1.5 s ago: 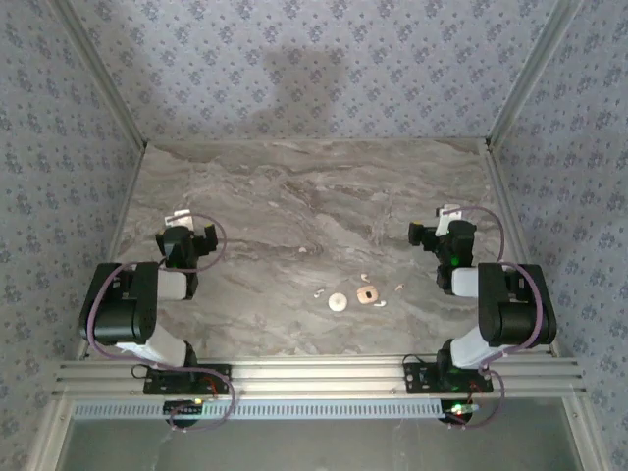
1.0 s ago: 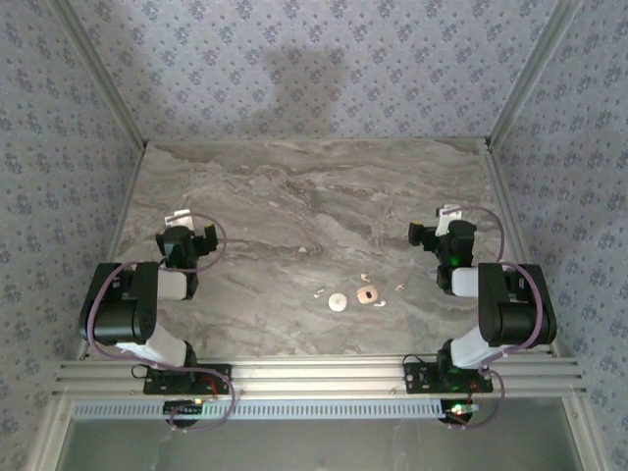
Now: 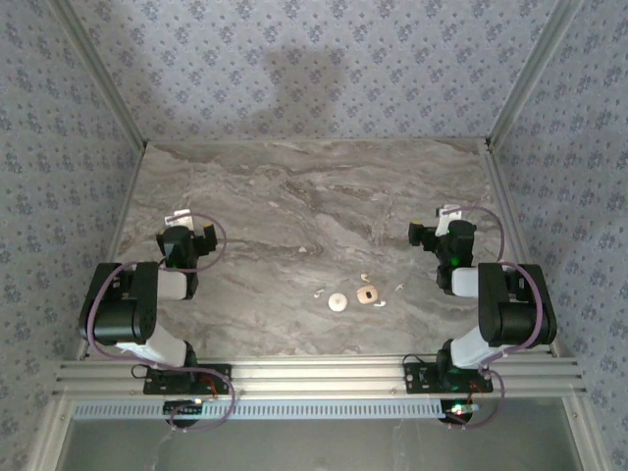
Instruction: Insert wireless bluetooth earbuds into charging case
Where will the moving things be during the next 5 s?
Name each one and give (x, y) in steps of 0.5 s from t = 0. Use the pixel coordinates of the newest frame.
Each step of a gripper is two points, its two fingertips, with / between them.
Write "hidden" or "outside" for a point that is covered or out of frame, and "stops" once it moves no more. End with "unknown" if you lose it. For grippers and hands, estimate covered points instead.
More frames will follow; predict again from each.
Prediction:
pink earbud charging case: (367, 294) (367, 294) (367, 294) (367, 294) (368, 295) (368, 295) hidden (358, 220) (352, 214) (349, 214) (347, 217)
robot's left gripper: (172, 230)/(204, 224) (196, 197)/(223, 198) (219, 226)/(243, 226) (223, 236)/(247, 235) (224, 238)/(248, 237) (224, 239)/(247, 238) (259, 224)/(278, 230) (319, 212)/(330, 228) (334, 212)/(344, 230) (342, 209)/(351, 227) (347, 211)/(355, 227)
robot's right gripper: (418, 221)/(451, 222) (411, 190)/(447, 188) (364, 266)/(396, 264) (355, 295)/(383, 290) (356, 297)/(381, 292) (358, 296)/(376, 292) (361, 250)/(377, 252) (355, 213)/(366, 219) (346, 205)/(355, 210) (346, 208)/(354, 213) (344, 211)/(352, 216)

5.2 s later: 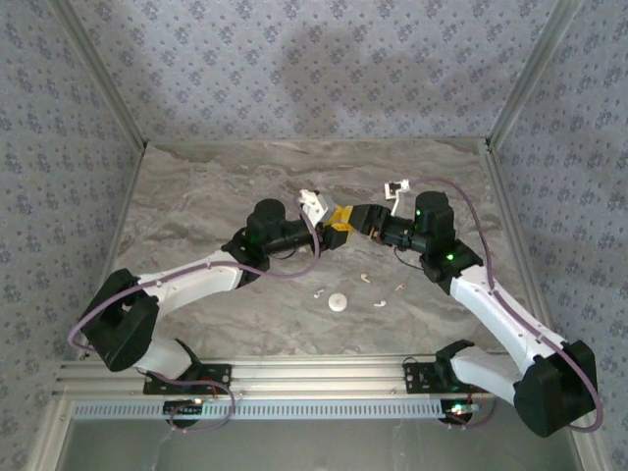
pink earbud charging case: (346, 218) (345, 220) (344, 222) (342, 225) (341, 228) (341, 231) (341, 233) (341, 235) (341, 237) (346, 241) (345, 242)
robot's left gripper: (348, 213)/(354, 224) (345, 212)/(348, 219) (341, 218)/(343, 224) (341, 225)/(342, 232) (339, 228)/(340, 235) (339, 232)/(339, 239) (340, 233)/(340, 241) (340, 235)/(340, 243) (341, 236)/(340, 245) (342, 232)/(341, 252) (344, 238)/(343, 254)
robot's right gripper: (344, 212)/(352, 217) (352, 210)/(366, 214) (361, 228)/(374, 211) (359, 235)/(365, 214) (356, 242)/(357, 222) (358, 247)/(359, 227) (356, 244)/(355, 223) (347, 240)/(345, 225) (346, 239)/(345, 231) (352, 243)/(351, 236) (350, 245)/(350, 238)

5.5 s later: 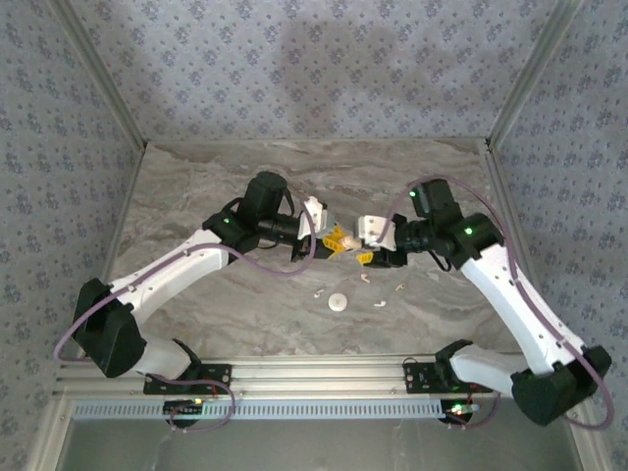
pink earbud charging case: (349, 242) (351, 241) (353, 239) (353, 240) (352, 242) (351, 243) (351, 242) (352, 240) (350, 239) (341, 237) (335, 233)
robot's right gripper: (358, 254)/(358, 234) (362, 249)/(363, 229) (359, 244)/(359, 233) (363, 240)/(363, 233) (357, 246)/(357, 239) (356, 245)/(356, 238) (356, 245)/(356, 238) (358, 243)/(359, 227) (366, 225)/(370, 208) (379, 216)/(391, 212) (397, 276)/(412, 282)

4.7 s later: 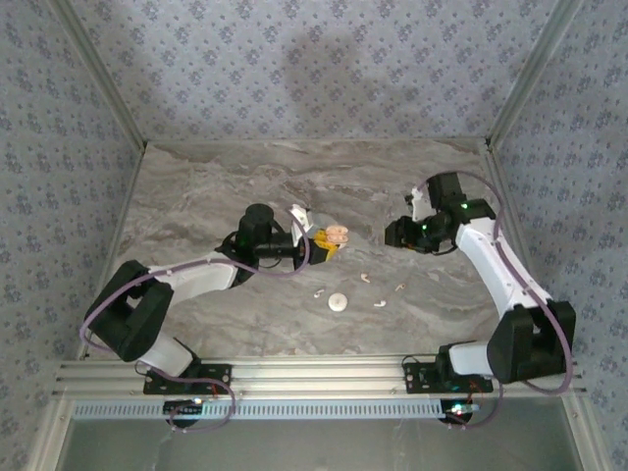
pink earbud: (399, 287) (399, 287) (399, 287) (399, 287) (399, 287) (399, 287) (399, 287) (399, 284) hidden hidden (380, 242)
robot's right gripper: (386, 240)/(400, 243) (399, 281)/(412, 287) (399, 279)/(409, 283) (396, 276)/(406, 280) (399, 273)/(410, 277) (396, 280)/(405, 283) (396, 282)/(404, 285) (399, 282)/(405, 284) (399, 261)/(405, 263) (392, 250)/(398, 251) (385, 233)/(390, 232)

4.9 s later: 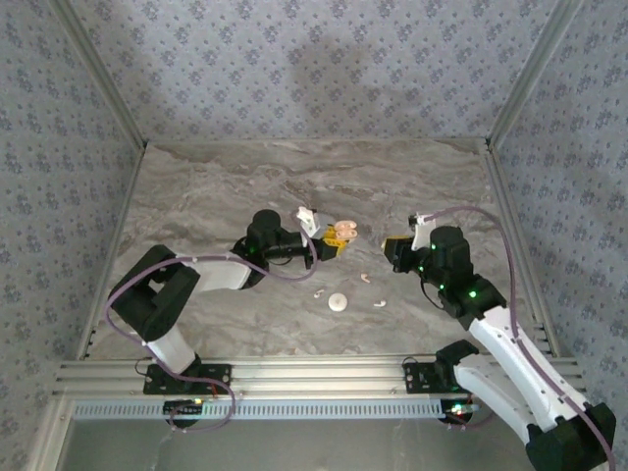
pink earbud: (383, 245) (370, 231) (363, 230) (358, 231) (358, 233) stops
robot's right gripper: (386, 238)/(391, 237) (373, 224)/(378, 222) (365, 224)/(370, 222) (360, 224)/(365, 222) (359, 228)/(364, 225) (359, 227)/(364, 224) (357, 226)/(361, 224) (356, 228)/(361, 224) (355, 231)/(360, 226) (357, 236)/(361, 230) (358, 237)/(362, 231)

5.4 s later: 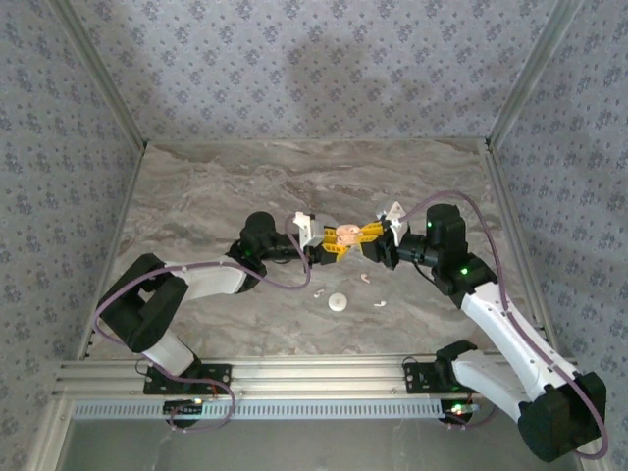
robot's right gripper: (355, 238)/(360, 231) (354, 242)/(360, 231) (354, 243)/(364, 229) (356, 239)/(369, 224) (358, 234)/(371, 220) (367, 221)/(373, 218) (363, 223)/(366, 222) (362, 225)/(364, 225) (361, 225)/(363, 225) stops

